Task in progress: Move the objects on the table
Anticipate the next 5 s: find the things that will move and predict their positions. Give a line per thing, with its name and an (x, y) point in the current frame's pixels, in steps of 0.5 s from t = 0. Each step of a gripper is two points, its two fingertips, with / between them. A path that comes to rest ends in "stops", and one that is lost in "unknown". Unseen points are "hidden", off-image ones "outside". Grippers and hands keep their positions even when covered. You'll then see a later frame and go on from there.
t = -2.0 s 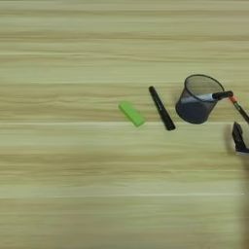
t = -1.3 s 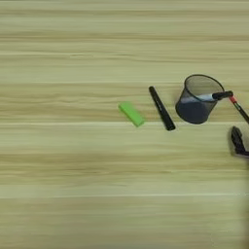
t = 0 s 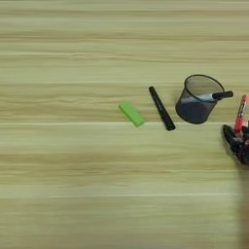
red and black marker: (241, 116) (238, 113) (234, 110) (236, 107) hidden (238, 31) (177, 29) (144, 67) (145, 84) (147, 95) (144, 103)
black two-finger gripper: (224, 125)/(247, 121) (227, 123)/(245, 120) (231, 120)/(242, 119) (234, 116)/(242, 115) (243, 97)/(247, 96) (240, 63)/(246, 62) (177, 50)/(187, 47) (146, 82)/(154, 80) (147, 98)/(154, 96) (148, 109)/(156, 107) (144, 116)/(152, 113)

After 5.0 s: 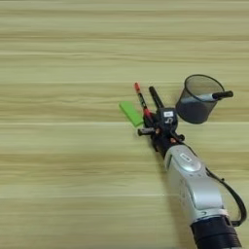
red and black marker: (144, 103) (143, 104) (140, 105) (139, 105) (139, 105) (139, 105) (139, 104) (136, 104) stops
black two-finger gripper: (144, 116)/(152, 113) (143, 115)/(153, 113) (141, 106)/(160, 102) (130, 101)/(160, 95) (115, 104)/(150, 94) (107, 115)/(140, 104) (110, 115)/(142, 106) (111, 115)/(143, 106) (114, 115)/(143, 107) (117, 114)/(142, 107) (121, 113)/(141, 108)

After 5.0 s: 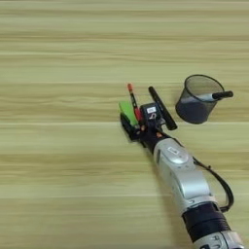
red and black marker: (135, 104) (132, 104) (135, 105) (153, 84) (170, 62) (220, 42) hidden hidden hidden (237, 114) (237, 114)
green rectangular block: (129, 113) (130, 112) (133, 114) (150, 94) (167, 74) (214, 54) hidden hidden hidden (232, 120) (232, 121)
black two-finger gripper: (121, 113)/(141, 108) (124, 113)/(140, 108) (127, 115)/(143, 110) (143, 94)/(160, 90) (160, 72)/(178, 69) (206, 53)/(227, 51) (247, 75)/(247, 74) (238, 91)/(247, 88) (227, 107)/(246, 102) (219, 113)/(246, 108) (217, 105)/(247, 101)

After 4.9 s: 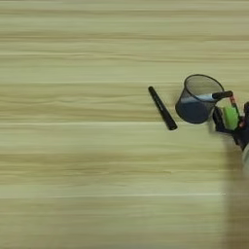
black marker: (163, 109) (163, 109) (163, 109) (161, 109) (149, 110) (145, 110) stops
black mesh pen holder: (199, 99) (199, 99) (199, 99) (185, 96) (171, 95) (167, 95) stops
white marker with black cap: (207, 97) (207, 97) (207, 97) (192, 94) (177, 93) (172, 93) stops
black two-finger gripper: (216, 106)/(247, 102) (220, 101)/(247, 97) (216, 97)/(247, 93) (203, 92)/(237, 89) (187, 94)/(223, 91) (189, 93)/(226, 90) (194, 92)/(233, 91) (188, 99)/(229, 99) (172, 111)/(210, 109) (147, 114)/(185, 110) (140, 121)/(174, 117)

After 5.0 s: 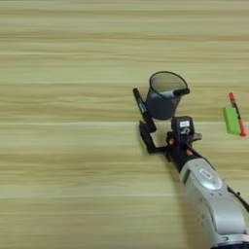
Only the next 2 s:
black two-finger gripper: (140, 121)/(174, 117) (135, 122)/(167, 118) (133, 120)/(165, 116) (135, 122)/(160, 118) (137, 124)/(157, 120)

